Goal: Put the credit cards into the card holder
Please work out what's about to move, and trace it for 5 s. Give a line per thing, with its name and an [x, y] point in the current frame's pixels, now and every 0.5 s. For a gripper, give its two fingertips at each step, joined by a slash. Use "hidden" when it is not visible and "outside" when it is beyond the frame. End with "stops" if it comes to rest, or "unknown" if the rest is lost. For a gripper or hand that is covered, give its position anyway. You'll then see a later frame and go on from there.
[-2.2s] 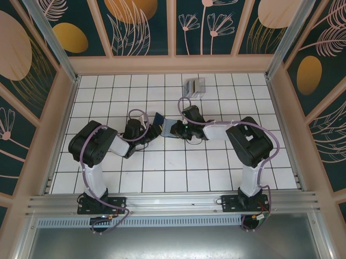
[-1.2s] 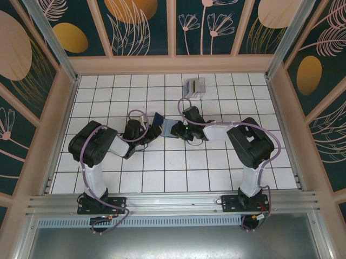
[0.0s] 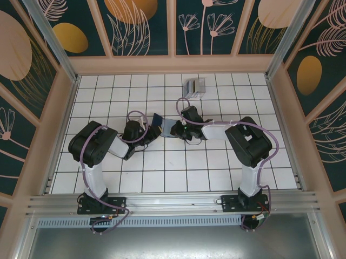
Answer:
robot's left gripper: [160, 131]/[162, 130] [160, 131]/[162, 130] [160, 131]/[162, 130] [160, 131]/[162, 130] [160, 131]/[163, 129] [153, 126]/[156, 122] [148, 120]/[150, 116] [150, 119]/[153, 115] [150, 122]/[153, 118] [149, 122]/[153, 119] [147, 121]/[151, 118]
robot's right gripper: [172, 133]/[174, 134] [172, 132]/[174, 133] [172, 132]/[174, 133] [169, 130]/[172, 132] [168, 128]/[172, 130] [166, 125]/[169, 127] [160, 123]/[164, 126] [157, 121]/[161, 125] [166, 108]/[172, 111] [186, 90]/[193, 93] [195, 79]/[203, 81]

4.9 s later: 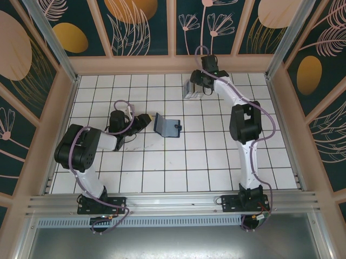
clear plastic stand with cards: [194, 89] [194, 89] [194, 89] [194, 89] [194, 89] [195, 90] [197, 92] [203, 110] [204, 112] [203, 112] [201, 112]
blue credit card: [195, 86] [195, 86] [195, 86] [195, 86] [195, 86] [196, 88] [197, 90] [203, 107] stops
robot's left gripper: [148, 121]/[152, 117] [142, 116]/[147, 113] [140, 118]/[146, 114] [138, 117]/[144, 114] [138, 118]/[144, 115] [138, 118]/[144, 115] [138, 118]/[144, 115] [137, 117]/[143, 114] [137, 119]/[143, 116] [137, 122]/[143, 120] [138, 125]/[144, 122]
robot's right gripper: [194, 78]/[202, 81] [197, 80]/[203, 82] [199, 82]/[205, 84] [206, 82]/[211, 83] [205, 85]/[209, 86] [203, 87]/[208, 89] [205, 93]/[206, 93] [213, 114]/[219, 115] [207, 102]/[217, 104] [201, 108]/[209, 109] [197, 108]/[204, 110]

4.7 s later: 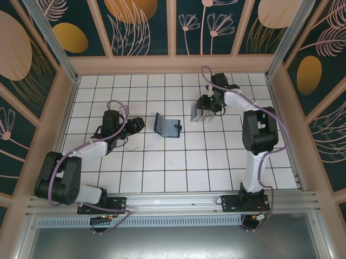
dark blue folding card holder: [167, 127] [167, 127] [167, 127] [167, 127] [167, 127] [167, 128] [166, 139] [164, 142] stops
blue credit card: [203, 110] [201, 110] [203, 109] [205, 107] [203, 104] [186, 117] [174, 132] [169, 141] stops
robot's left gripper: [138, 124]/[144, 121] [138, 125]/[143, 123] [138, 126]/[144, 124] [140, 126]/[145, 124] [147, 119]/[154, 118] [153, 125]/[155, 125] [153, 139]/[153, 139] [150, 139]/[153, 138] [151, 140]/[151, 140] stops
robot's right gripper: [199, 108]/[207, 109] [199, 108]/[204, 110] [203, 109]/[204, 109] [207, 107]/[207, 107] [206, 105]/[206, 105] [188, 115]/[189, 115] [177, 131]/[177, 131] [171, 142]/[171, 142] stops

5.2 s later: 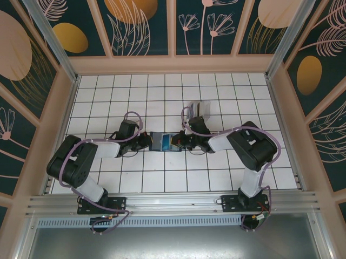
robot's right gripper: [171, 142]/[171, 142] [169, 141]/[169, 141] [168, 140]/[168, 140] [164, 139]/[166, 140] [166, 139]/[170, 141] [169, 140]/[172, 141] [169, 139]/[169, 139] [167, 139]/[171, 141] [173, 141]/[173, 141] stops

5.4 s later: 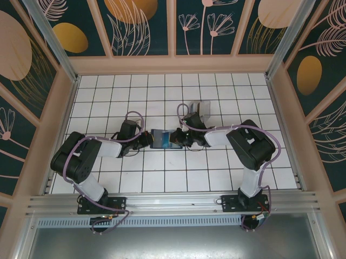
blue credit card: [170, 140] [169, 139] [169, 139] [168, 138] [167, 138] [167, 138] [166, 138] [164, 138] stops
robot's right gripper: [170, 140]/[171, 141] [170, 141]/[171, 141] [170, 139]/[170, 139] [169, 138]/[170, 138] [168, 139]/[168, 139] [167, 138]/[167, 138] [169, 137]/[169, 137] [166, 138]/[166, 138] [162, 136]/[163, 137] [166, 135]/[170, 136] [166, 138]/[166, 138]

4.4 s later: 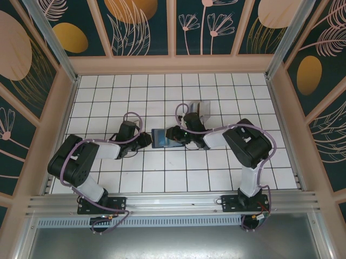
robot's right gripper: [166, 135]/[169, 136] [167, 138]/[168, 138] [163, 137]/[164, 137] [165, 131]/[171, 131] [173, 139]/[180, 139] [173, 140]/[179, 141] [170, 141]/[174, 142] [172, 138]/[177, 140] [177, 139]/[182, 141] [175, 141]/[180, 143] [174, 139]/[177, 140]

